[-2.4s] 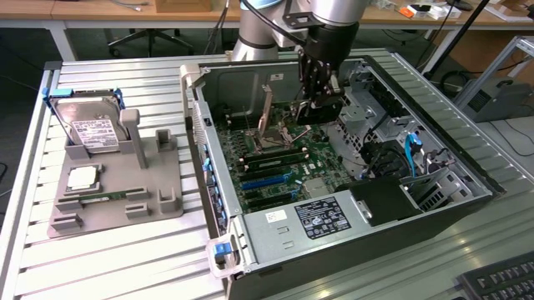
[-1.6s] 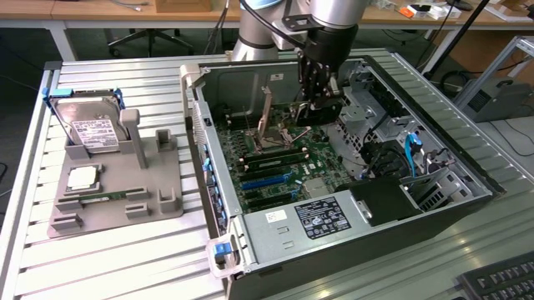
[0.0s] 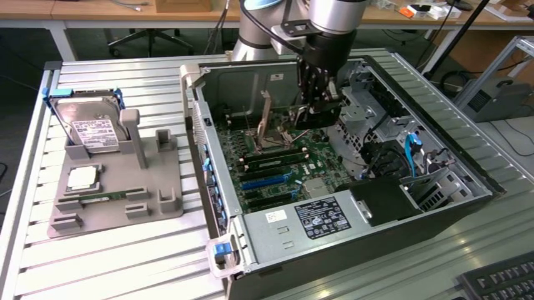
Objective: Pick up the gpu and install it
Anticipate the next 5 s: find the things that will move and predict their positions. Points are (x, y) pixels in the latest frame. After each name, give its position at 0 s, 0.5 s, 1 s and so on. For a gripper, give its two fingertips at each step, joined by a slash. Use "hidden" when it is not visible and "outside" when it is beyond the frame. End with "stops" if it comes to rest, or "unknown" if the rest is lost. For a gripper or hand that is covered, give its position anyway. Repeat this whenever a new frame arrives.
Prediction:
black graphics card: (300, 121) (299, 122) (299, 123) (298, 124) (298, 125) (298, 125) (298, 126) (297, 127) stops
robot gripper: (312, 113)/(310, 108) (312, 114)/(309, 109) (312, 115)/(309, 110) (311, 116)/(309, 111) (311, 117)/(309, 112) (311, 118)/(308, 113) (310, 119)/(308, 114) (310, 120)/(308, 115) (310, 121)/(307, 116) stops

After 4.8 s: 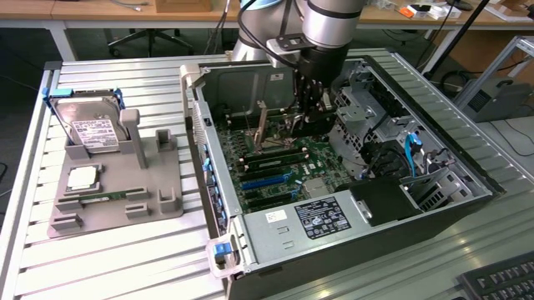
black graphics card: (295, 130) (294, 132) (294, 133) (293, 135) (292, 137) (290, 139) (287, 142) (285, 144) stops
robot gripper: (308, 122)/(305, 118) (307, 124)/(304, 119) (306, 126)/(304, 121) (306, 127)/(304, 122) (306, 129)/(303, 124) (302, 131)/(300, 126) (299, 134)/(297, 129) (296, 137)/(294, 132) stops

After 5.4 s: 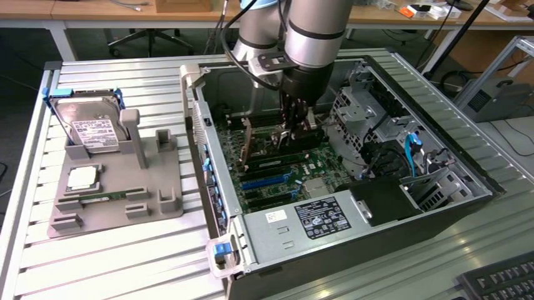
black graphics card: (283, 146) (282, 147) (281, 147) (281, 148) (280, 149) (279, 149) (279, 150) (278, 151) (278, 153) (279, 156) (280, 159)
robot gripper: (294, 138)/(291, 133) (293, 139)/(291, 134) (293, 140)/(290, 135) (292, 141)/(290, 136) (291, 141)/(289, 136) (291, 142)/(288, 137) (290, 142)/(287, 137) (289, 144)/(286, 139) (289, 145)/(286, 140) (290, 149)/(287, 144) (290, 152)/(288, 147)

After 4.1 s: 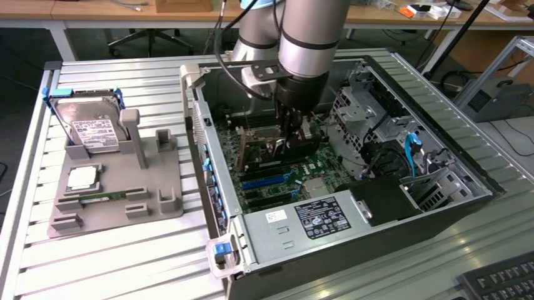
black graphics card: (278, 153) (279, 156) (280, 159) (280, 160) (281, 162) (281, 163) (281, 165) (281, 166) stops
robot gripper: (289, 146)/(286, 141) (290, 149)/(287, 144) (291, 152)/(288, 147) (291, 153)/(288, 148) (291, 155)/(289, 150) (292, 157)/(290, 152) (292, 158)/(290, 153) (291, 159)/(289, 154) (290, 160)/(287, 155) stops

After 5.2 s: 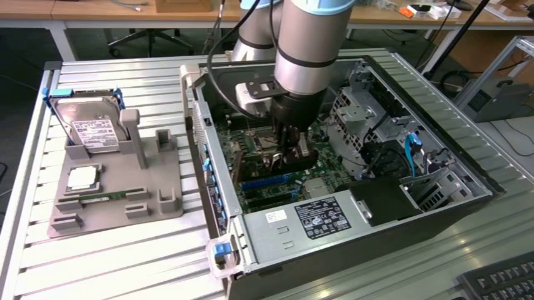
black graphics card: (276, 167) (275, 168) (274, 169) (273, 170) (272, 170) (271, 171) (269, 172) (268, 172) stops
robot gripper: (286, 162)/(284, 157) (285, 162)/(282, 157) (283, 163)/(281, 158) (282, 164)/(280, 159) (281, 164)/(278, 159) (279, 165)/(277, 160) (278, 166)/(275, 161) (276, 166)/(274, 161) stops

